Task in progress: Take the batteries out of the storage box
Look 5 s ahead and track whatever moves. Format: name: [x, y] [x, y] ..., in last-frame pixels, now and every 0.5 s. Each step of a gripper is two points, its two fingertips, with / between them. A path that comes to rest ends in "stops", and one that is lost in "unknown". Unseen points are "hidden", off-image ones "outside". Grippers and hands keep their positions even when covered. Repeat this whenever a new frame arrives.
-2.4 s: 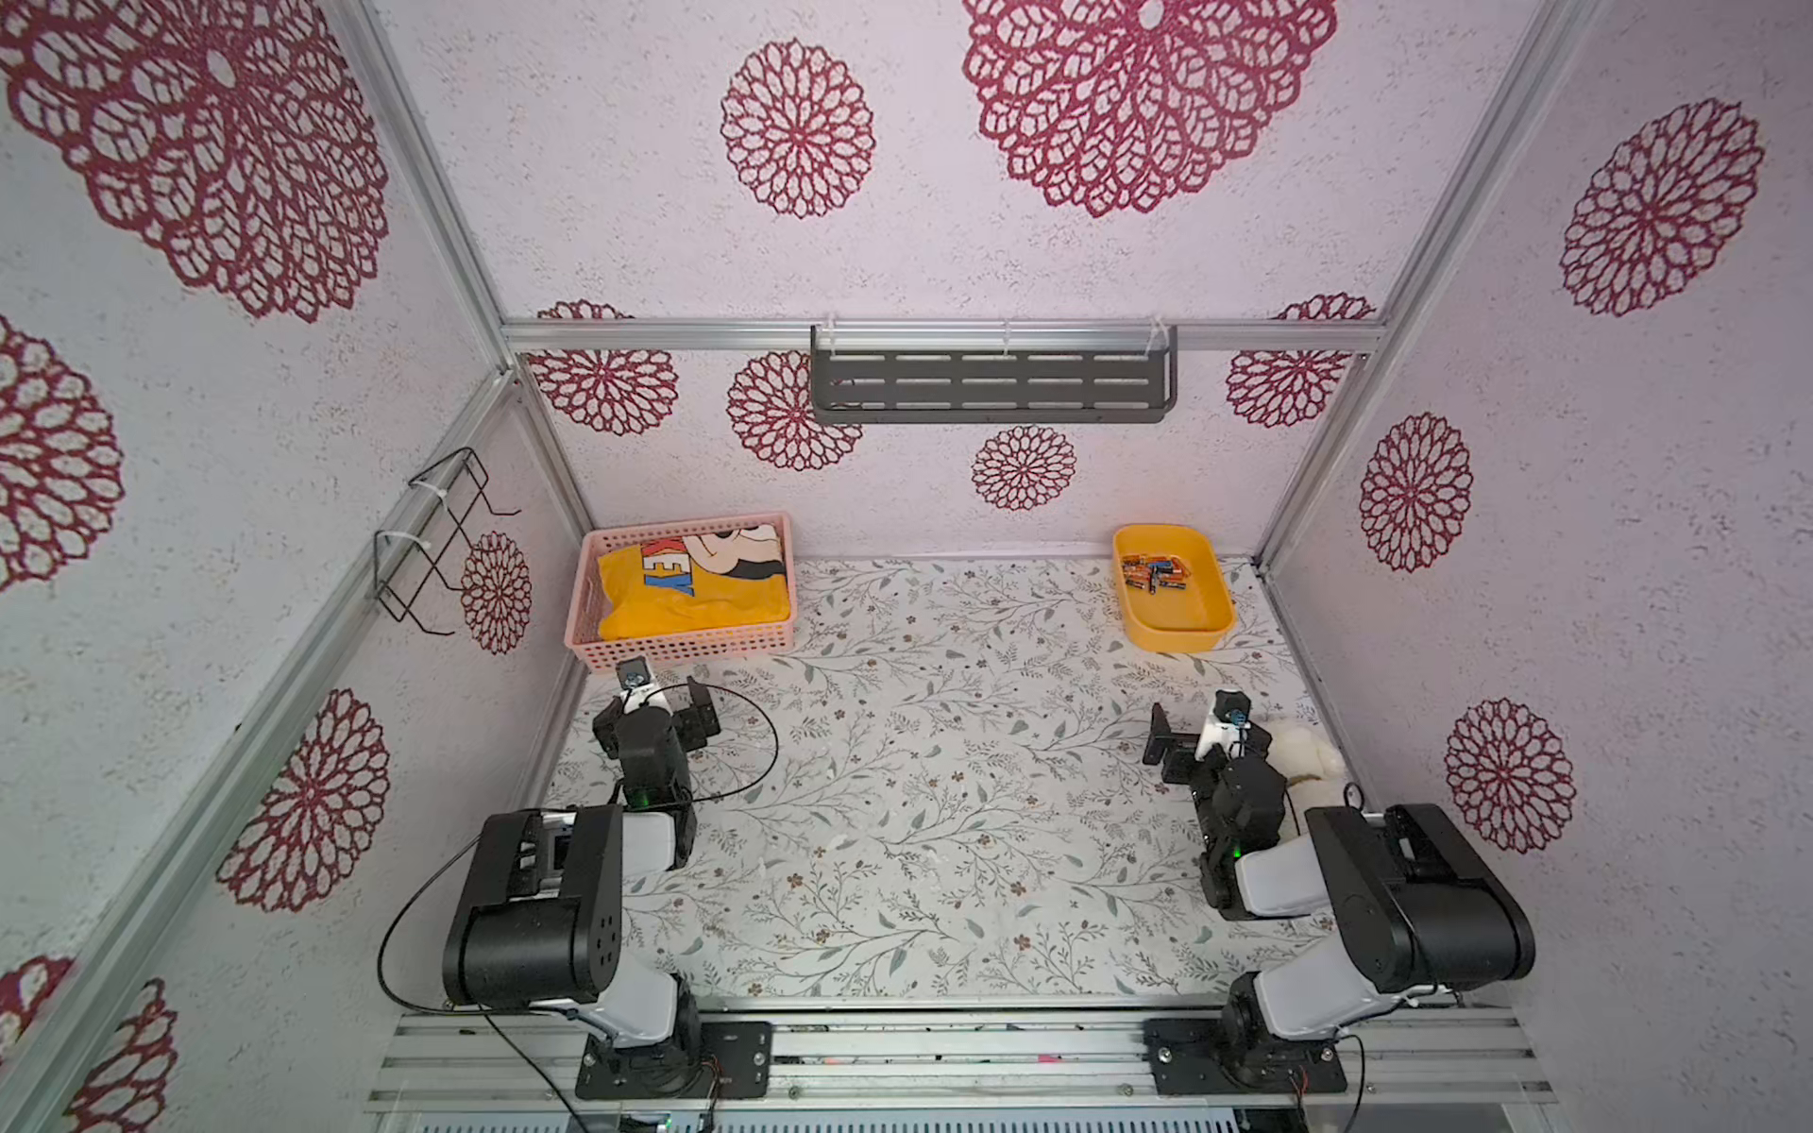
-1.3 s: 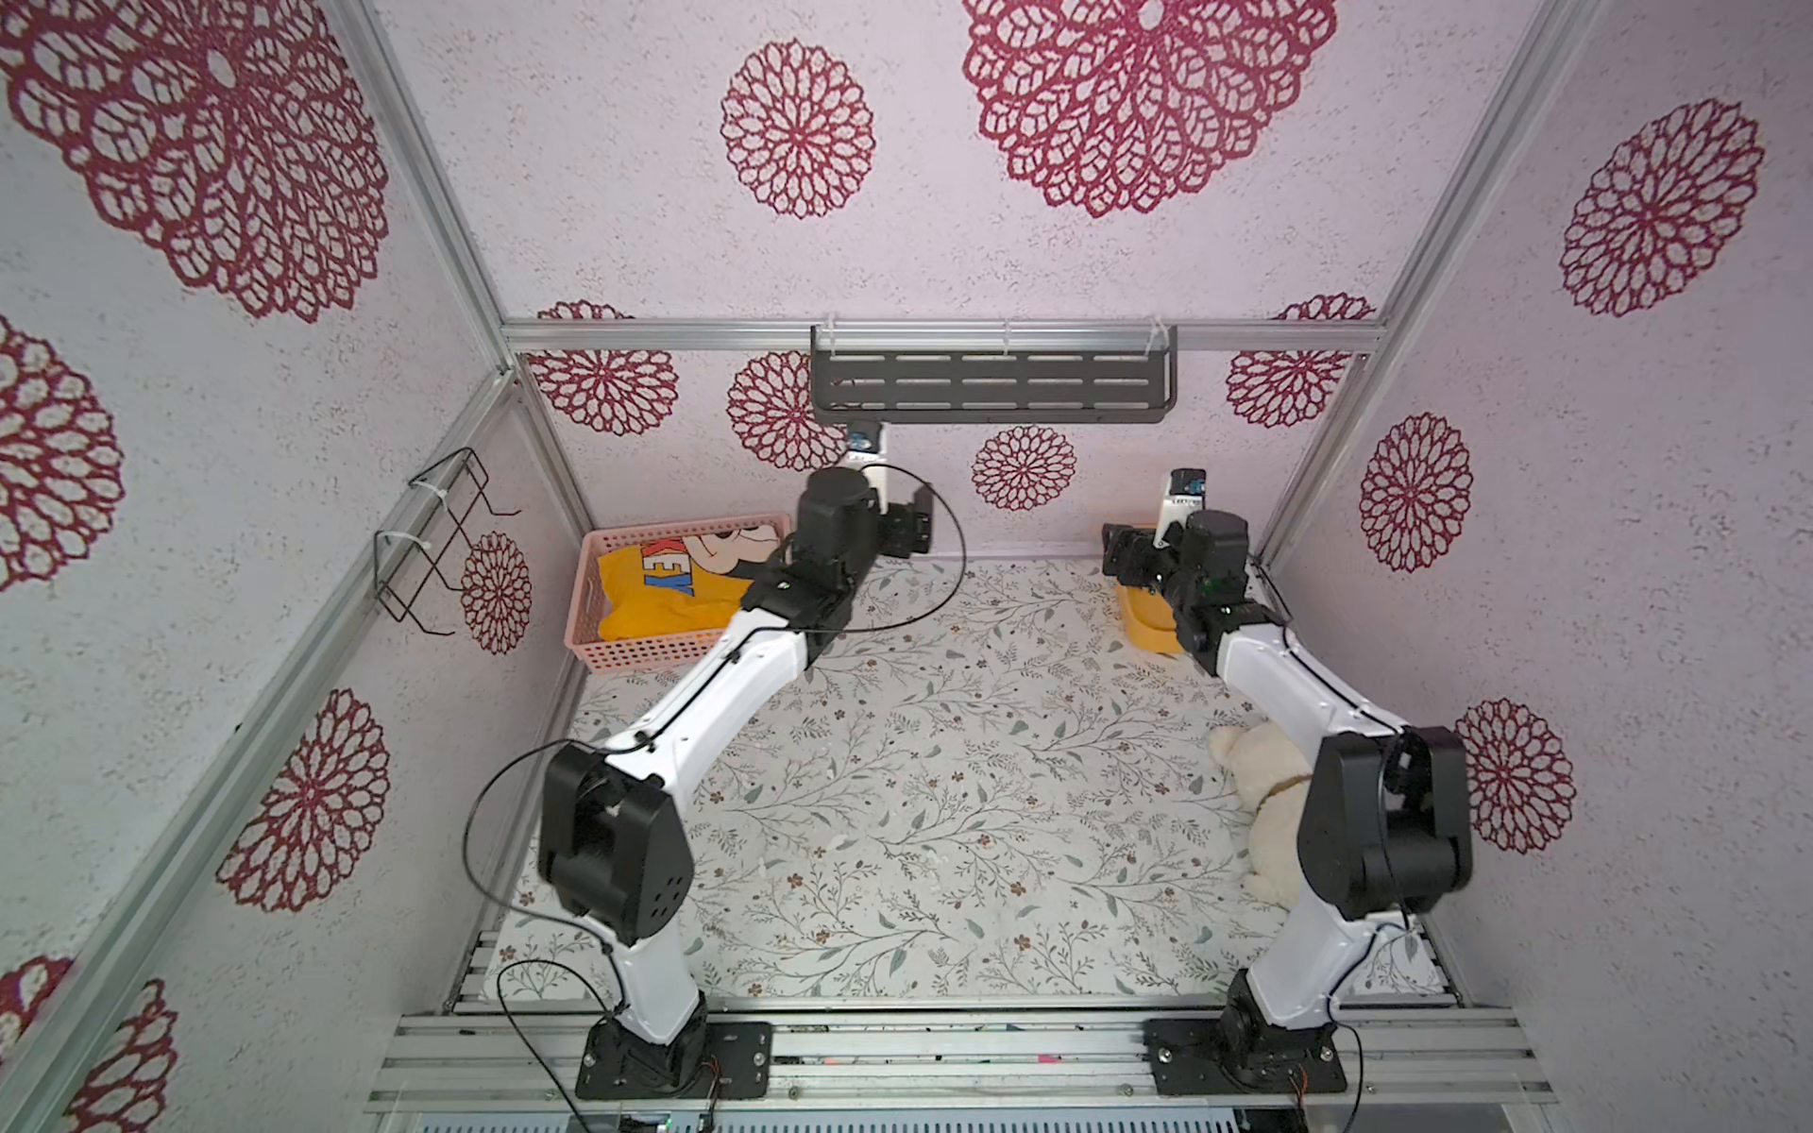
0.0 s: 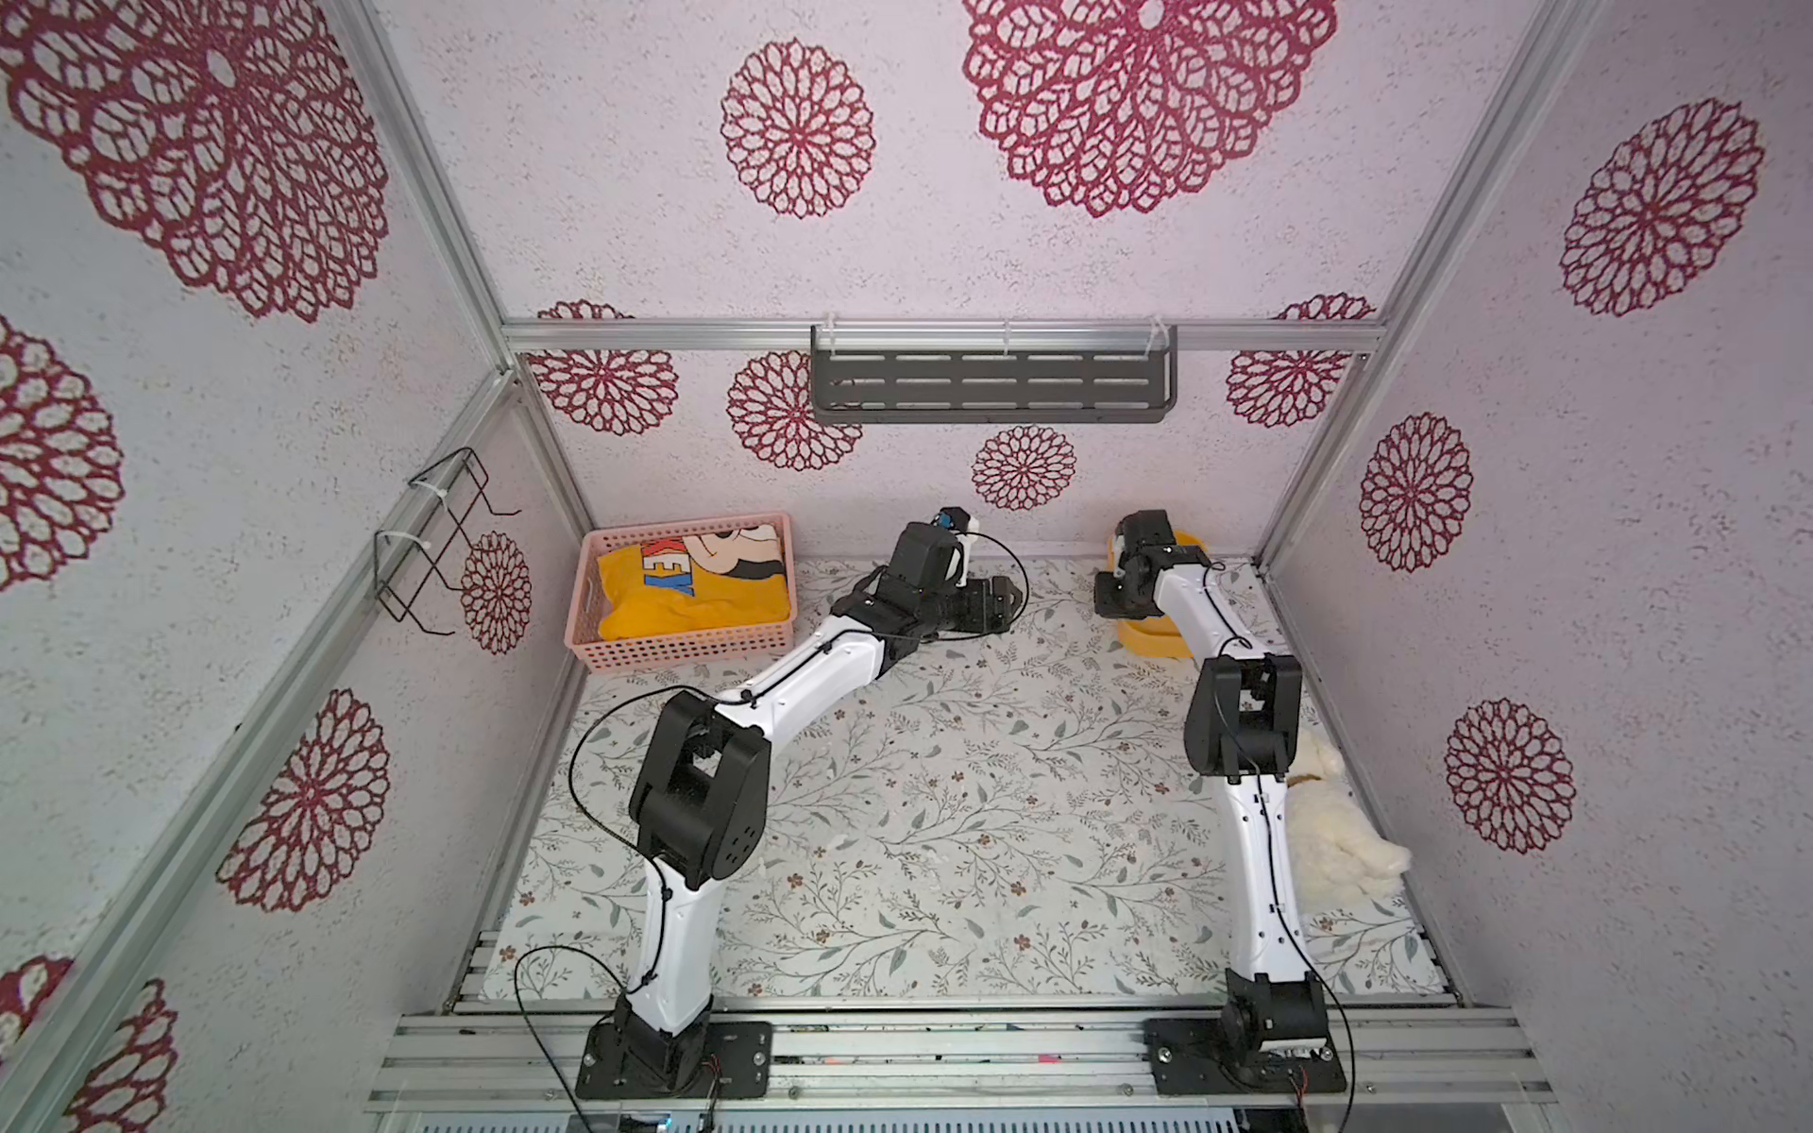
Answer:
yellow storage box: [1164, 592] [1125, 612] [1040, 702] [932, 745] stops
robot's left gripper: [967, 594]/[1020, 597] [932, 610]/[988, 610] [768, 723]/[824, 705] [732, 788]/[792, 771] [732, 790]/[792, 772] [785, 678]/[847, 672] [837, 705]/[896, 702] [804, 724]/[865, 718] [793, 734]/[855, 726] [797, 732]/[854, 724] [834, 718]/[877, 711]
robot's right gripper: [1105, 604]/[1114, 604] [1068, 624]/[1072, 624] [971, 721]/[975, 721] [870, 764]/[874, 764] [848, 764]/[886, 764] [885, 666]/[915, 665] [910, 720]/[935, 713] [929, 736]/[948, 731] [932, 730]/[939, 729] [920, 702]/[926, 701] [1006, 704]/[1012, 704]

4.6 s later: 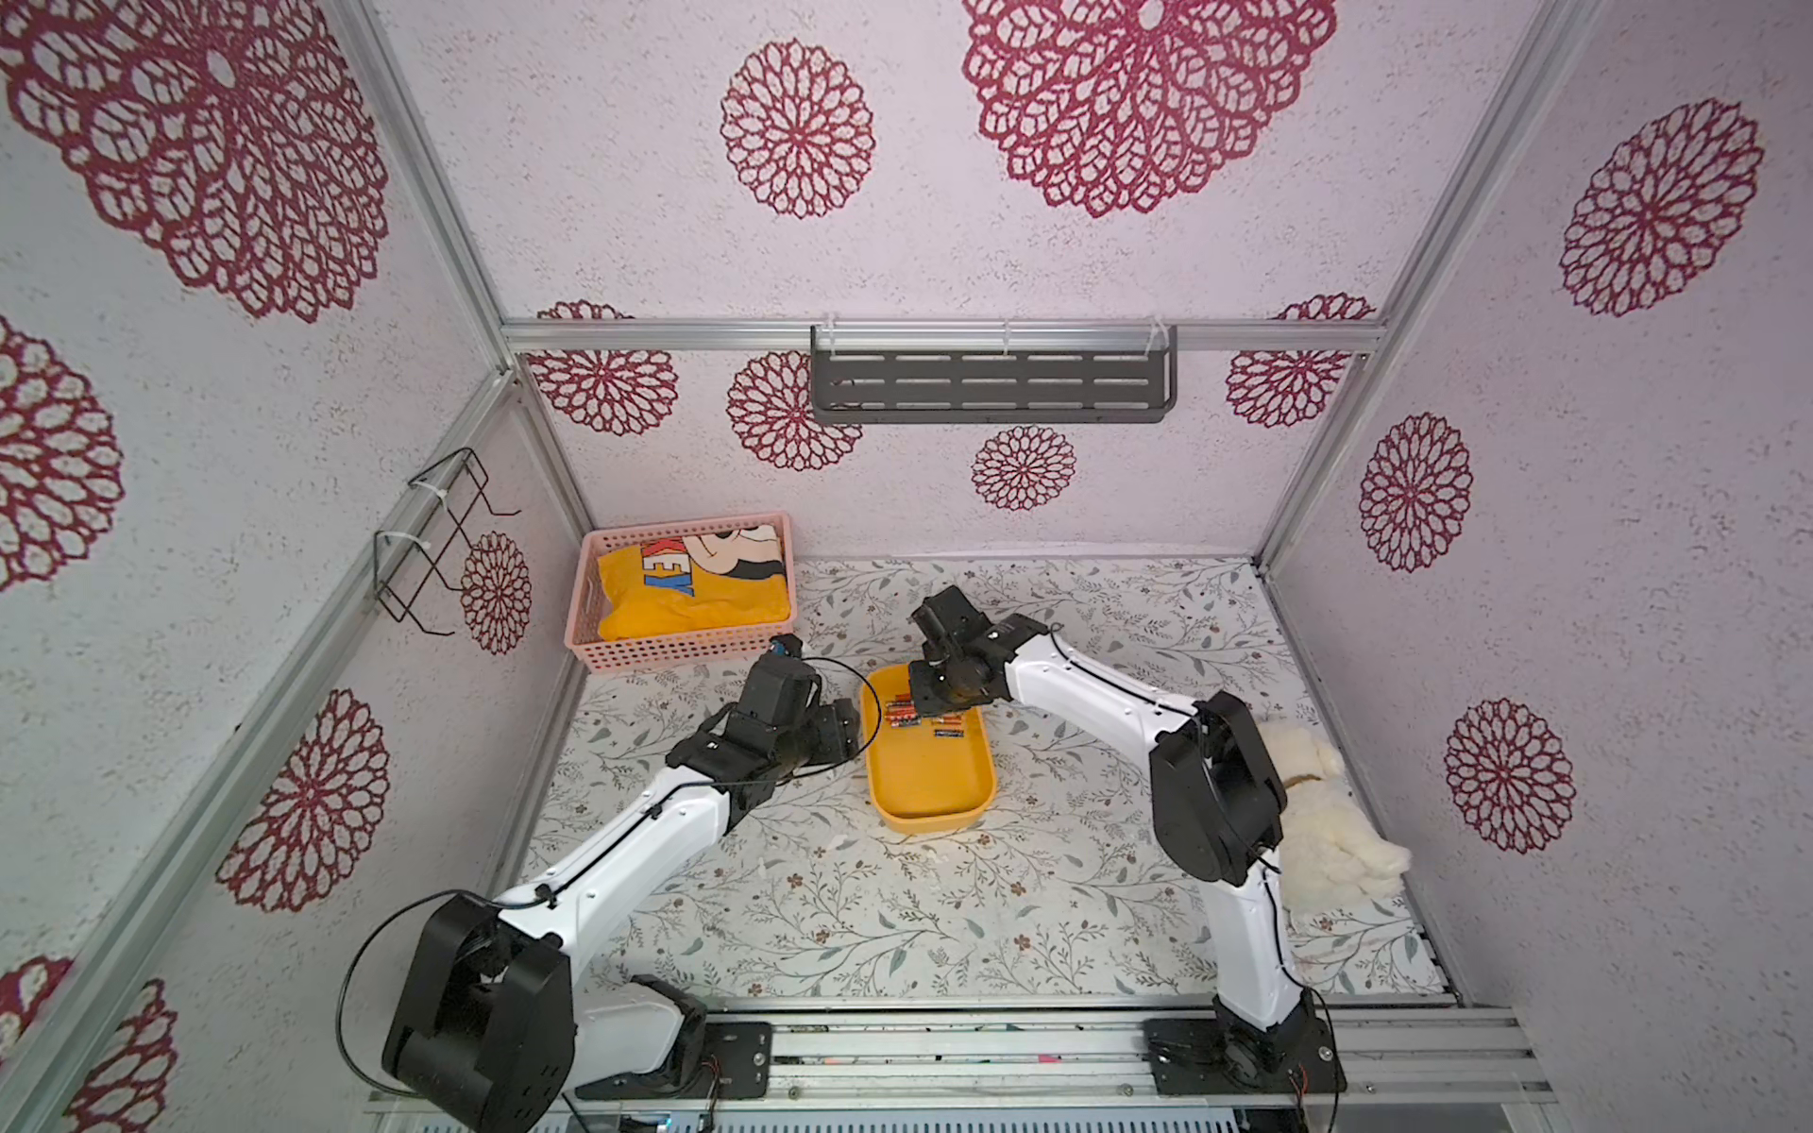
yellow storage box: [926, 745] [926, 745] [930, 744] [939, 742] [949, 739] [960, 736] stops
black and red battery: [949, 731] [949, 731] [953, 729] [962, 726] [972, 722] [980, 719] [980, 719] [980, 719] hidden [992, 742] [992, 742]
robot's left gripper: [805, 726]/[856, 719] [839, 722]/[879, 716] [871, 724]/[895, 722] [879, 723]/[897, 723] [891, 715]/[908, 717] [900, 715]/[917, 718] [893, 705]/[920, 709] [854, 669]/[894, 674] [829, 721]/[870, 723] stops
robot's right gripper: [926, 695]/[932, 695] [1023, 724]/[1029, 724] [1034, 749]/[1040, 749] [1031, 742]/[1036, 742] [1033, 737]/[1039, 737] [1031, 733]/[1052, 733] [1000, 671]/[1024, 669] [954, 699]/[971, 692] [965, 723]/[982, 714] [966, 721]/[975, 717] [957, 704]/[971, 698]

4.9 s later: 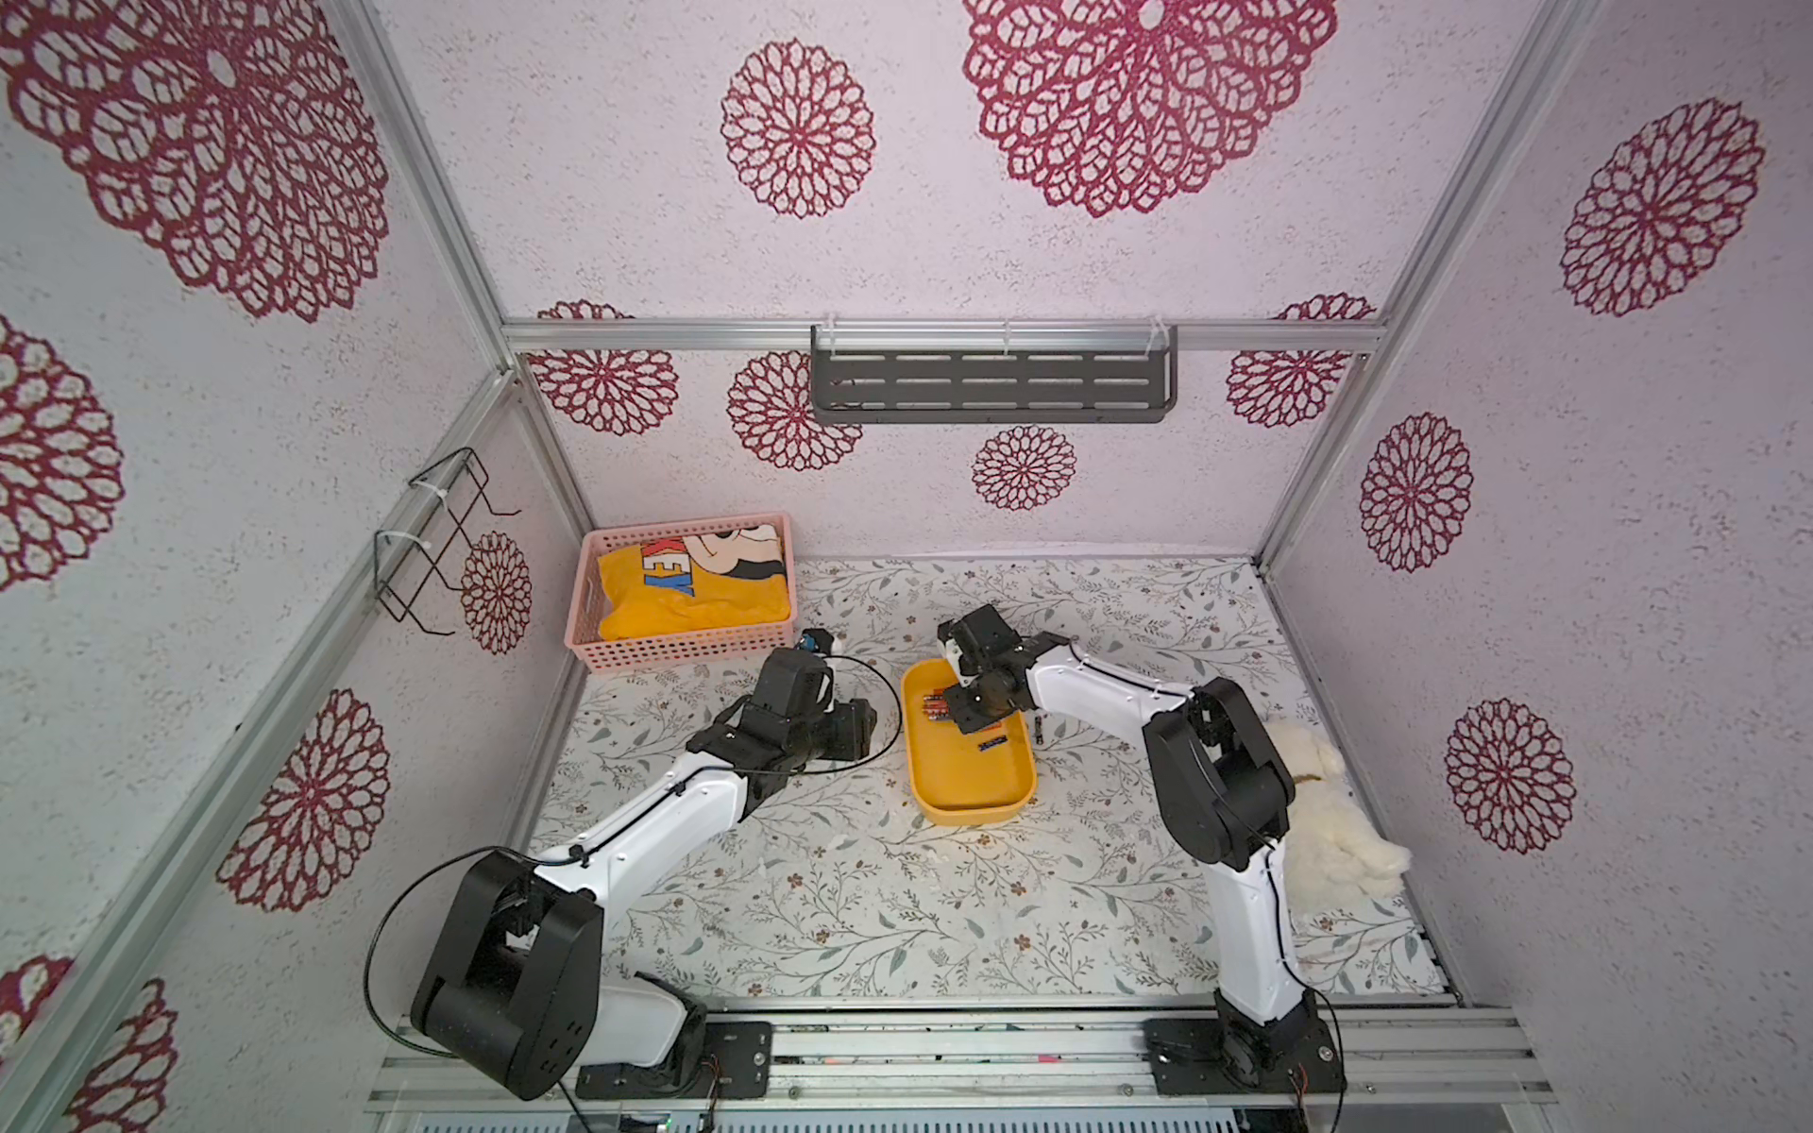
red battery: [938, 708] hidden hidden hidden hidden hidden hidden hidden hidden hidden [1062, 722]
robot's left gripper: [834, 717]/[874, 718] [832, 715]/[872, 716] [832, 715]/[872, 716] [832, 720]/[872, 720] [831, 720]/[872, 720] [827, 719]/[867, 719] [846, 706]/[887, 709] [866, 708]/[907, 710] [887, 705]/[928, 706] [902, 664]/[946, 666] [949, 692]/[976, 697]
robot's right gripper: [961, 712]/[973, 707] [945, 702]/[960, 695] [932, 717]/[948, 706] [931, 718]/[939, 712] [929, 715]/[936, 710] [950, 701]/[958, 697] [1053, 716]/[1063, 715] [1074, 745]/[1083, 745] [1068, 737]/[1077, 737] [1065, 727]/[1095, 724] [1085, 727]/[1121, 726]

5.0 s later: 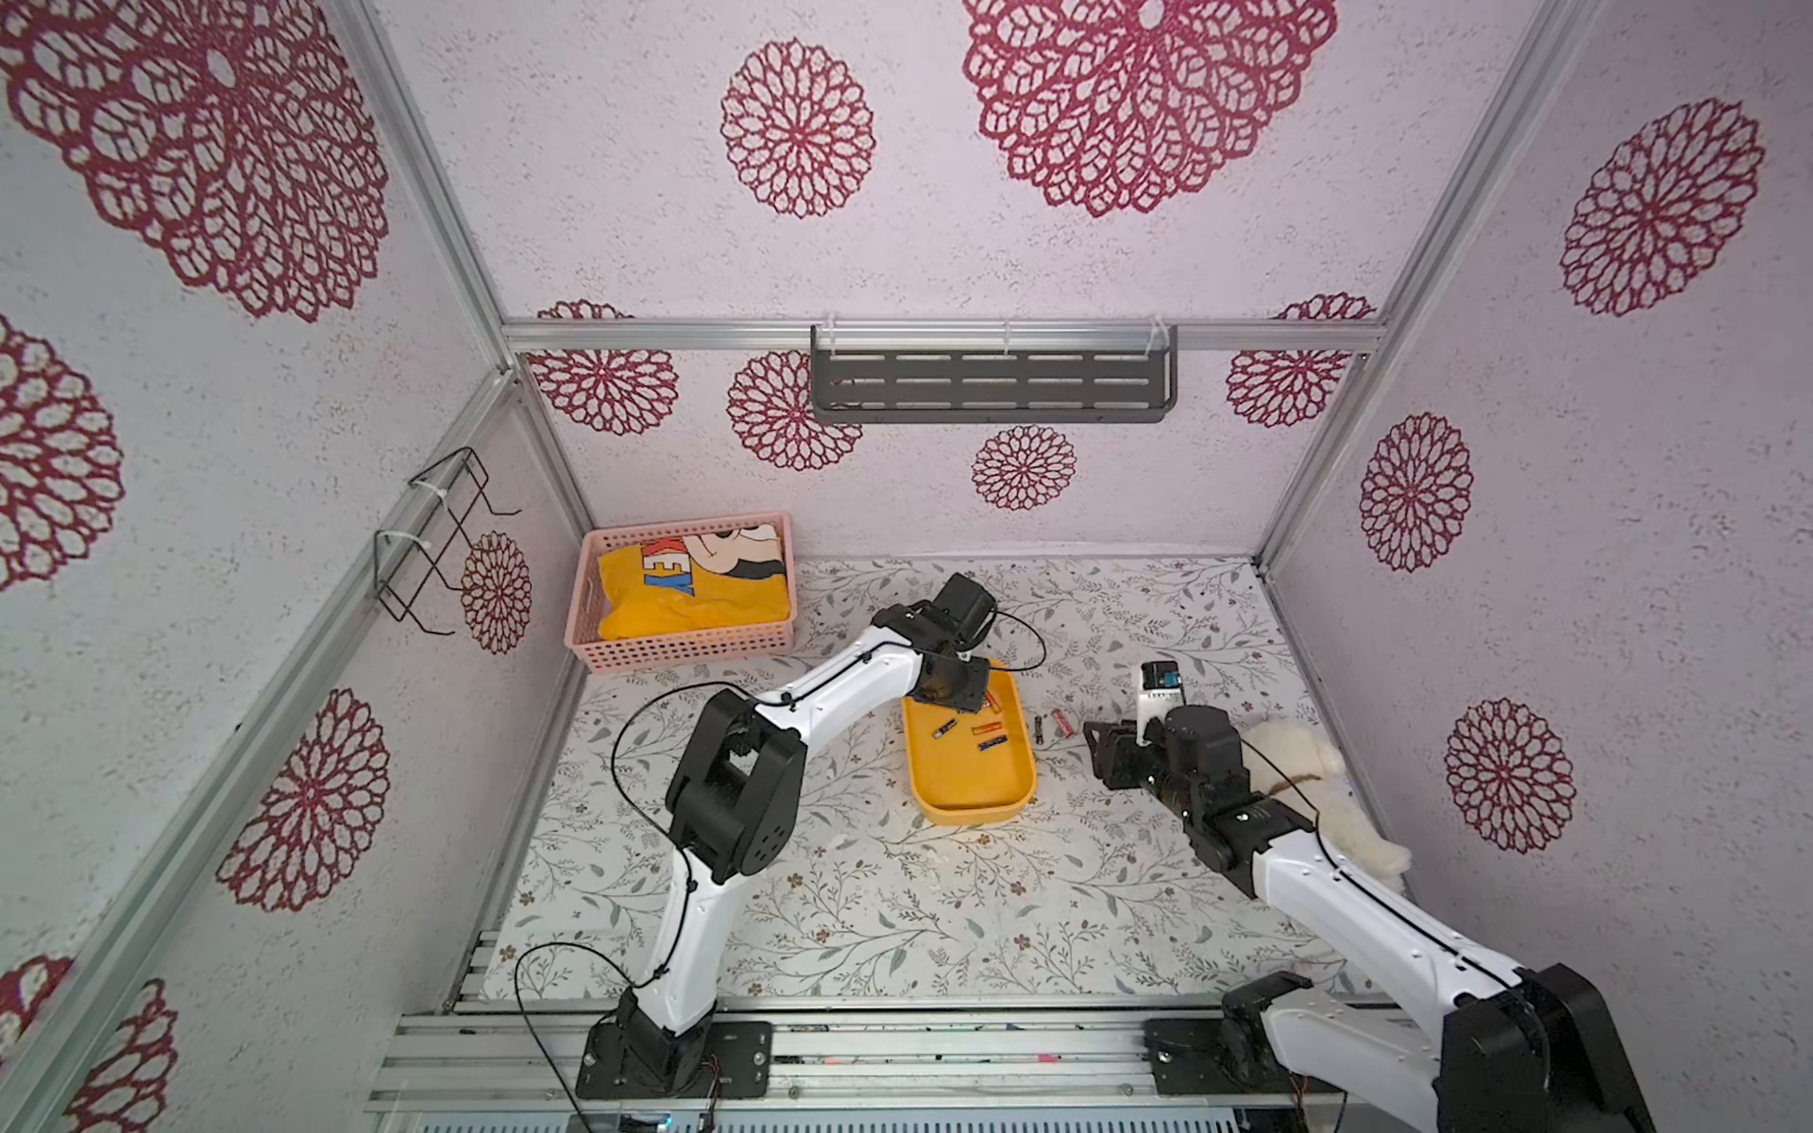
black battery with light tip: [946, 728] [946, 728] hidden hidden hidden hidden hidden [873, 731] stops
robot's left gripper: [949, 692]/[976, 697] [946, 712]/[970, 719] [941, 726]/[958, 732] [948, 723]/[952, 725] [950, 703]/[954, 703] [860, 707]/[863, 707] [868, 728]/[871, 728] [858, 731]/[879, 729] [868, 662]/[894, 662] [965, 675]/[989, 690] [970, 686]/[989, 700]
robot's right gripper: [1085, 727]/[1121, 726] [1087, 734]/[1122, 733] [1090, 731]/[1125, 730] [1102, 719]/[1139, 719] [1110, 713]/[1149, 714] [1051, 739]/[1090, 727] [1020, 742]/[1059, 725] [1037, 734]/[1084, 719] [1052, 711]/[1095, 700] [1051, 718]/[1087, 708] [1055, 727]/[1092, 716]

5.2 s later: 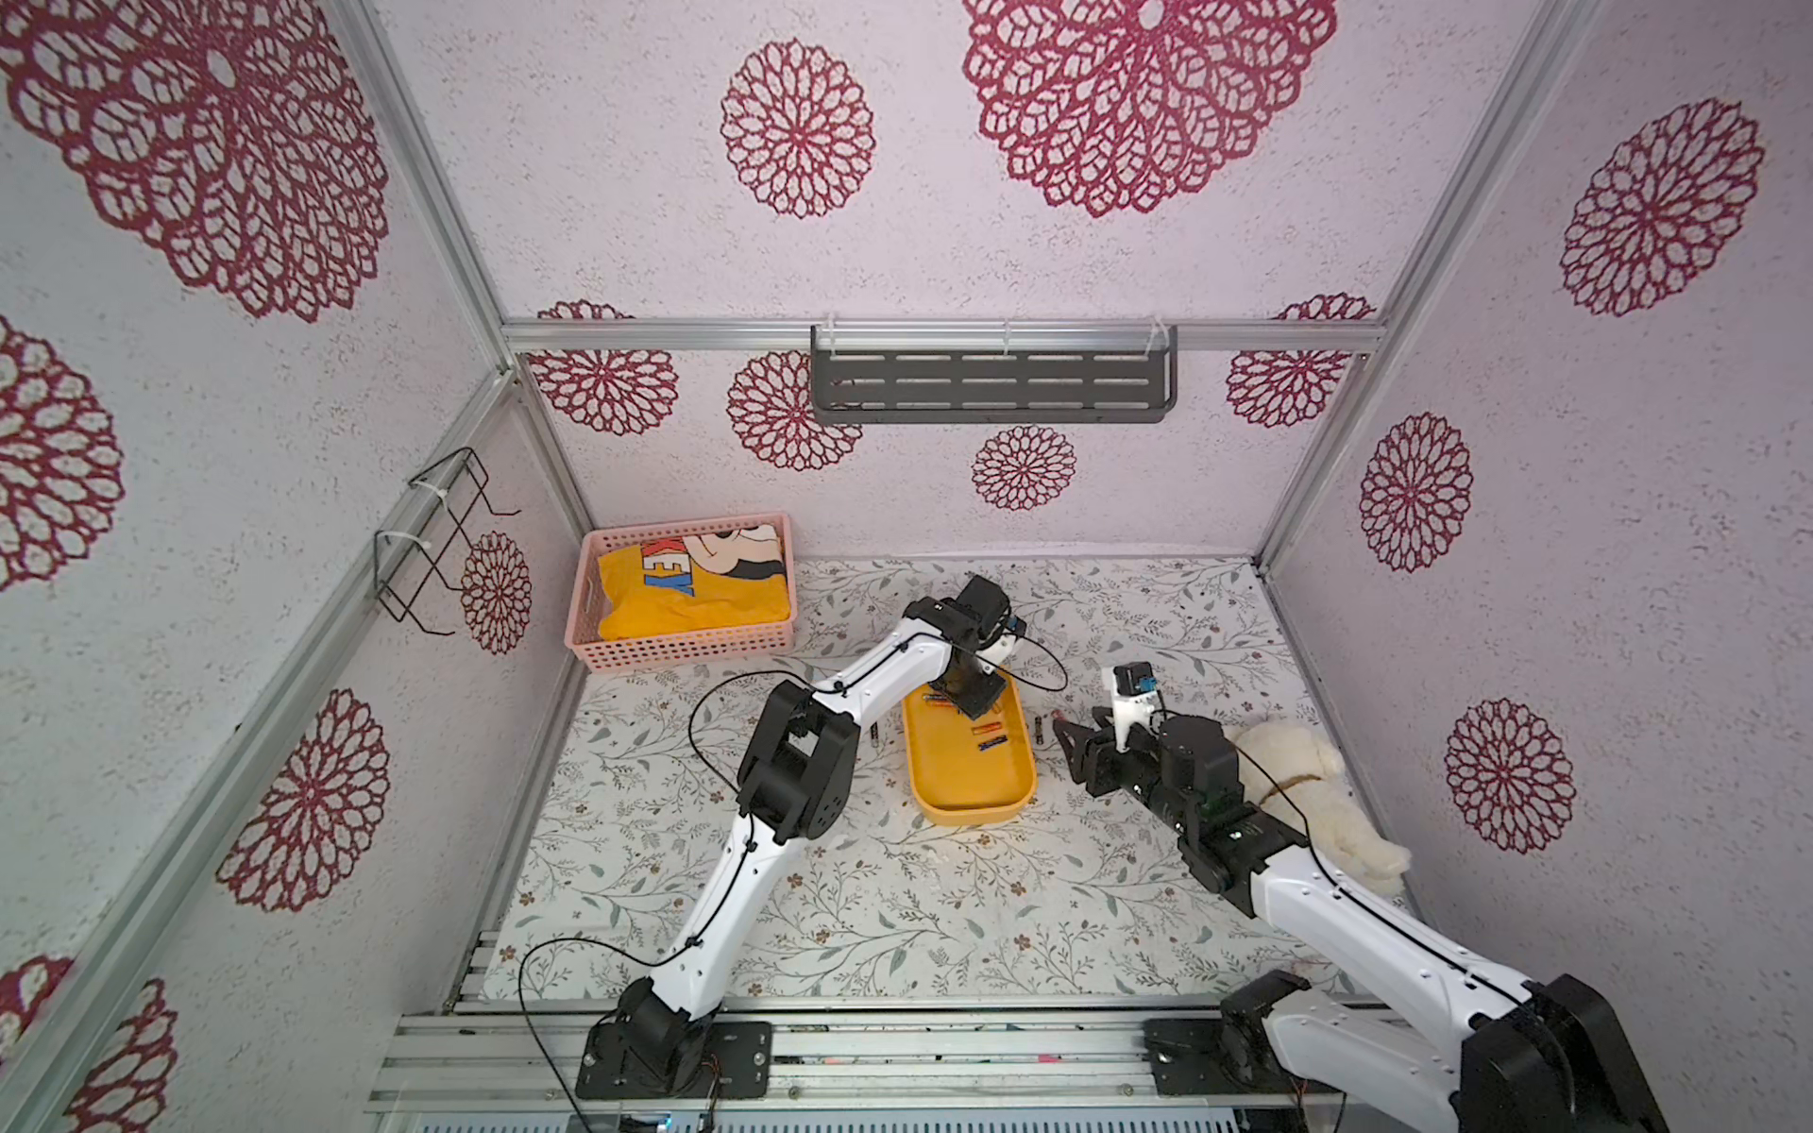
robot's left gripper: [969, 696]/[987, 709] [968, 702]/[984, 715] [973, 702]/[983, 711] [961, 697]/[975, 706] [961, 695]/[978, 706] [970, 706]/[987, 717] [970, 706]/[983, 714] [970, 692]/[971, 692] [935, 657]/[950, 660] [959, 695]/[985, 704] [955, 707]/[977, 716]

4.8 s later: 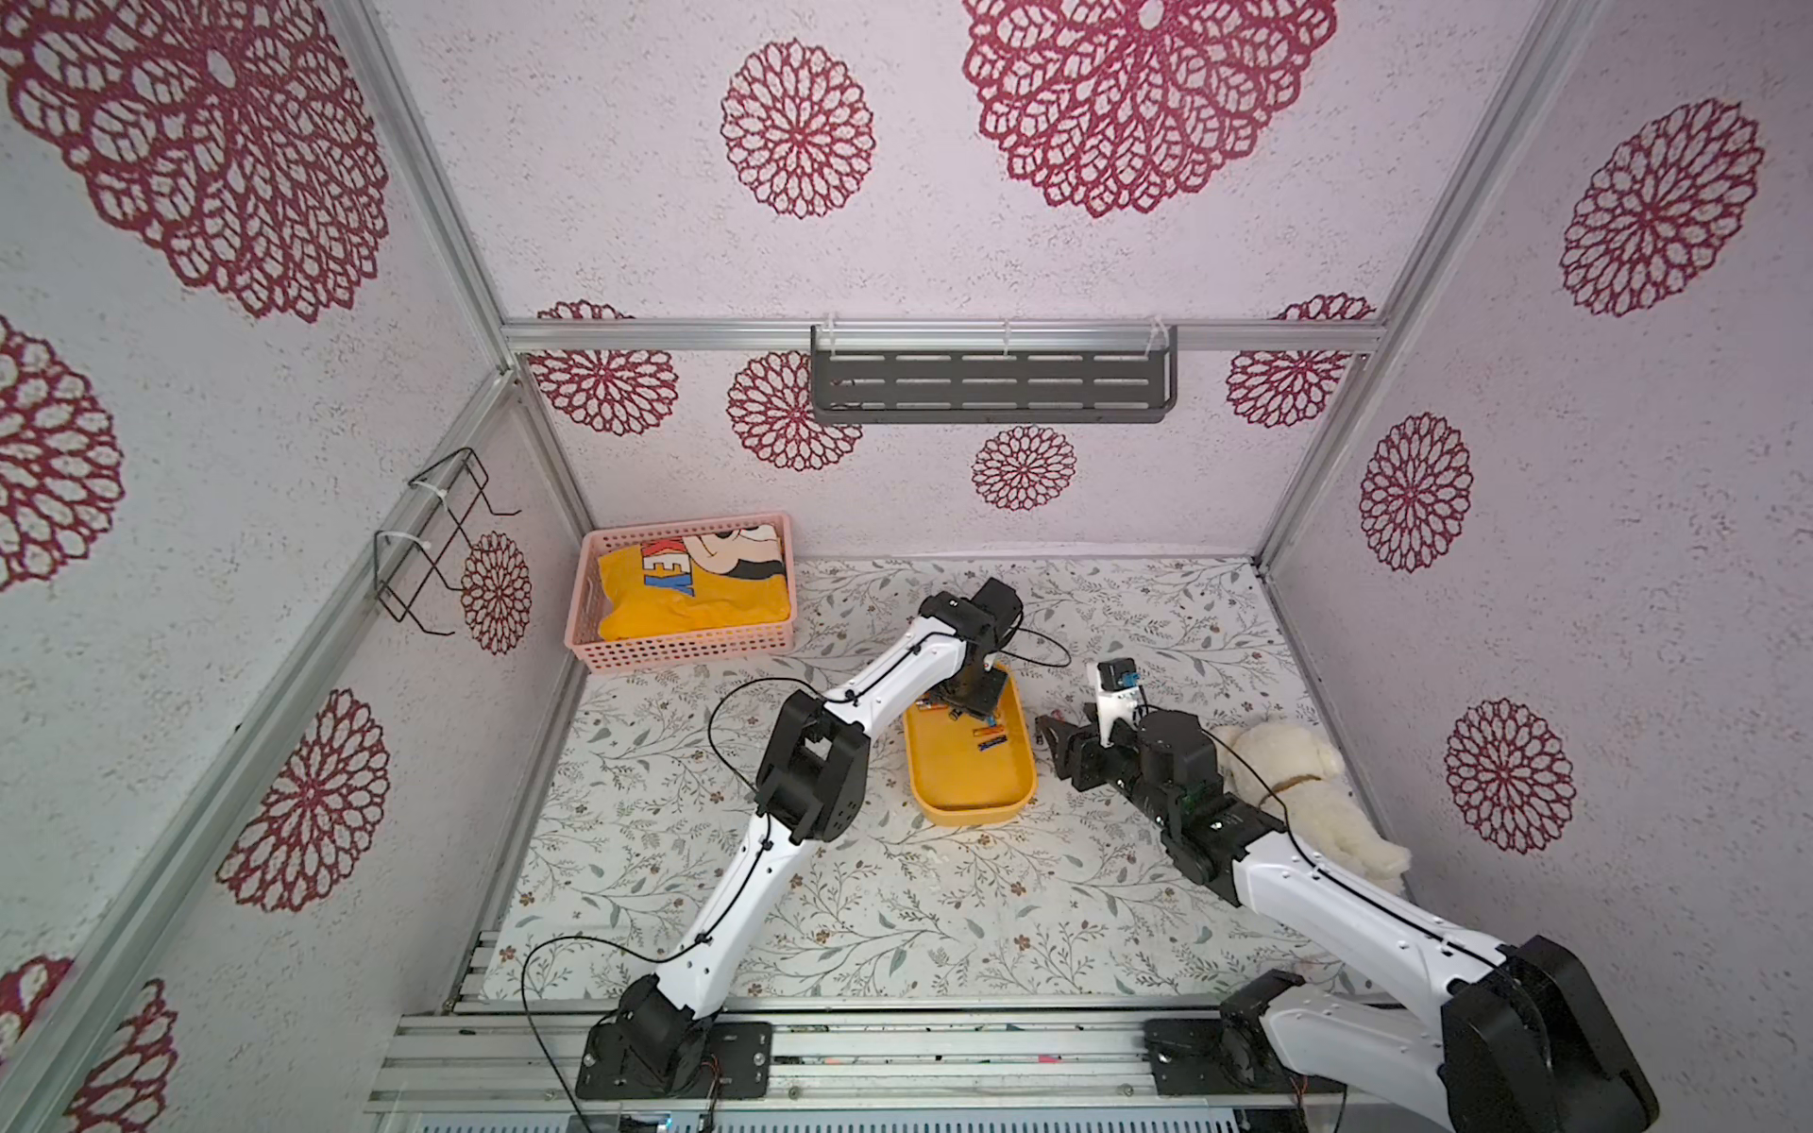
robot's left gripper: [957, 702]/[979, 711] [958, 707]/[973, 713] [961, 706]/[968, 709] [945, 668]/[952, 670] [831, 719]/[839, 718] [841, 729]/[849, 728] [833, 727]/[855, 726] [824, 695]/[854, 694] [812, 717]/[843, 716] stops
robot's right gripper: [1042, 721]/[1084, 709] [1044, 720]/[1089, 708] [1049, 722]/[1096, 710] [1019, 715]/[1066, 696] [948, 691]/[981, 672] [953, 694]/[982, 682] [962, 707]/[991, 699] [965, 716]/[991, 710] [963, 714]/[989, 711] stops

